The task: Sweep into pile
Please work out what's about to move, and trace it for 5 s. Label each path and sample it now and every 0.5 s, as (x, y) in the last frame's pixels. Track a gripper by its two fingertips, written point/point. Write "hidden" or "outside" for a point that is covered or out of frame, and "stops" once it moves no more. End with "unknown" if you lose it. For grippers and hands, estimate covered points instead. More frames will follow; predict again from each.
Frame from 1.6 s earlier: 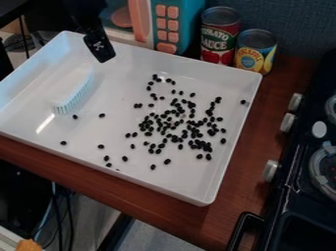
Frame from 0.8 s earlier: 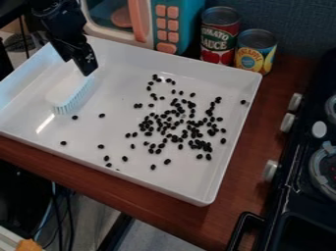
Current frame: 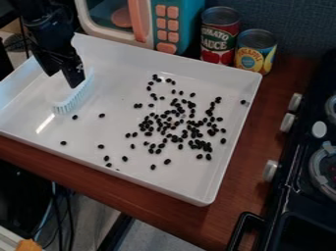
white scrub brush: (71, 90) (70, 91) (70, 91) (69, 92) (87, 103) (111, 117) (126, 118) (145, 121) (149, 103) (136, 84) (76, 87)
black robot gripper: (77, 85)/(51, 74) (77, 88)/(52, 77) (78, 90)/(53, 80) (78, 93)/(53, 83) (95, 104)/(70, 95) (117, 117)/(91, 108) (136, 119)/(109, 112) (157, 121)/(128, 116) (160, 103)/(132, 99) (146, 85)/(118, 82) (85, 91)/(59, 83)

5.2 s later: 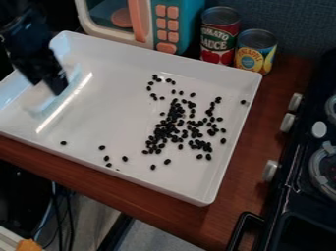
white scrub brush: (51, 89) (43, 102) (45, 114) (62, 123) (86, 130) (110, 136) (124, 135) (138, 133) (165, 127) (149, 82) (120, 53)
black robot gripper: (60, 93)/(35, 84) (50, 106)/(25, 97) (53, 117)/(27, 108) (74, 126)/(47, 117) (99, 131)/(71, 124) (124, 134)/(93, 130) (141, 134)/(109, 131) (154, 132)/(122, 131) (181, 124)/(148, 128) (161, 85)/(132, 80) (130, 59)/(107, 47)

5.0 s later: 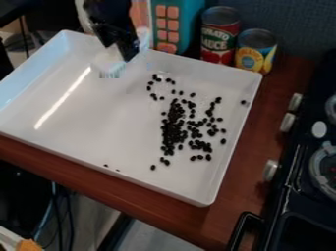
white scrub brush: (120, 53) (109, 60) (113, 68) (124, 73) (135, 77) (142, 77) (147, 76) (152, 75) (156, 77) (158, 84) (162, 96)
black beans: (184, 126) (184, 126) (184, 126) (184, 126) (184, 126) (184, 126) (185, 127) (185, 127) (185, 127) (185, 127) (187, 133)
black robot gripper: (130, 59)/(107, 47) (118, 65)/(96, 51) (121, 72)/(101, 58) (133, 79)/(113, 64) (144, 84)/(124, 68) (149, 84)/(130, 69) (153, 84)/(134, 68) (157, 83)/(139, 67) (160, 85)/(143, 69) (162, 90)/(145, 75) (166, 102)/(149, 86)

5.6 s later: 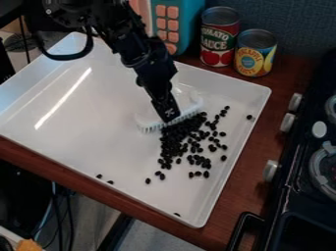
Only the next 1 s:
white scrub brush: (169, 111) (168, 105) (168, 100)
black robot gripper: (171, 119)/(155, 102) (169, 112)/(154, 96) (168, 105)/(153, 89)

